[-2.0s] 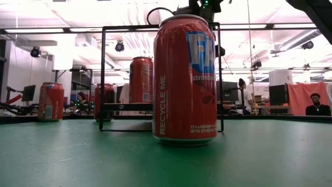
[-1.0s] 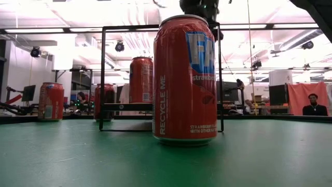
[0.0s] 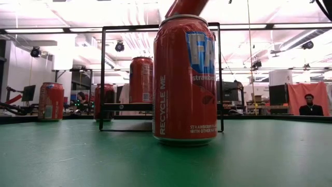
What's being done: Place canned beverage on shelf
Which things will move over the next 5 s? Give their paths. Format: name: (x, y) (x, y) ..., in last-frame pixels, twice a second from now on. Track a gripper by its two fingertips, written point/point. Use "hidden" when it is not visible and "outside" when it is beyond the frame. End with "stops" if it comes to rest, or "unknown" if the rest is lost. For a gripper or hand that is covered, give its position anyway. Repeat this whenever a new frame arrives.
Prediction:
red strawberry Fanta can: (186, 5) (190, 24) (194, 42) (199, 61) (197, 64) hidden hidden hidden hidden hidden hidden
right gripper: outside outside outside (202, 39)/(190, 45) (201, 45)/(187, 50) (199, 51)/(183, 53) (196, 52)/(180, 54) (190, 42)/(176, 44) outside outside outside

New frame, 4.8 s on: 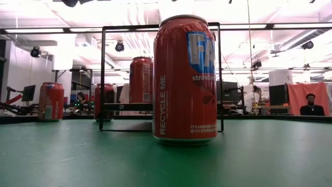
right gripper: outside (194, 10)/(196, 11) (201, 10)/(200, 3) (208, 34)/(206, 31) (211, 53)/(209, 52) (203, 52)/(201, 51) (195, 57)/(192, 56) (180, 57)/(178, 56) (169, 50)/(168, 50) (156, 42)/(158, 43) (142, 43)/(144, 44)

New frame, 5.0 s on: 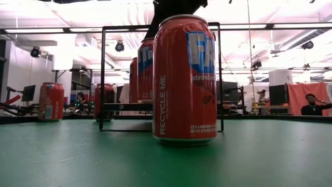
red strawberry Fanta can: (155, 70) (148, 71) (144, 71) (138, 70) (133, 70) stops
right gripper: (142, 43)/(144, 44) (140, 45)/(142, 46) (142, 33)/(144, 34) (147, 44)/(149, 45) (150, 51)/(152, 53) (142, 44)/(144, 46) (133, 37)/(136, 39) (128, 34)/(130, 37) (127, 35)/(129, 37) (119, 41)/(122, 43) (123, 46)/(126, 47)

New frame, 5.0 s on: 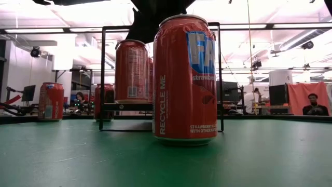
left gripper: outside outside outside outside outside (81, 35)/(83, 36) (68, 58)/(70, 59) (61, 70)/(63, 71) (57, 76)/(62, 77) (49, 77)/(63, 82) (47, 87)/(62, 93)
right gripper: (123, 46)/(126, 47) (122, 39)/(124, 41) (121, 35)/(123, 37) (120, 31)/(122, 33) outside outside outside outside outside outside outside

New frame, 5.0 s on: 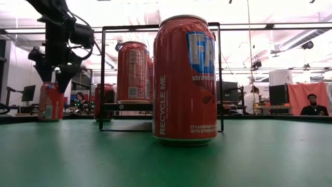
red strawberry Fanta can: (51, 102) (52, 101) (76, 54) (100, 8) hidden hidden hidden hidden hidden hidden hidden
left gripper: (47, 87)/(62, 93) (45, 89)/(61, 97) (53, 68)/(67, 77) outside outside outside outside outside outside outside outside

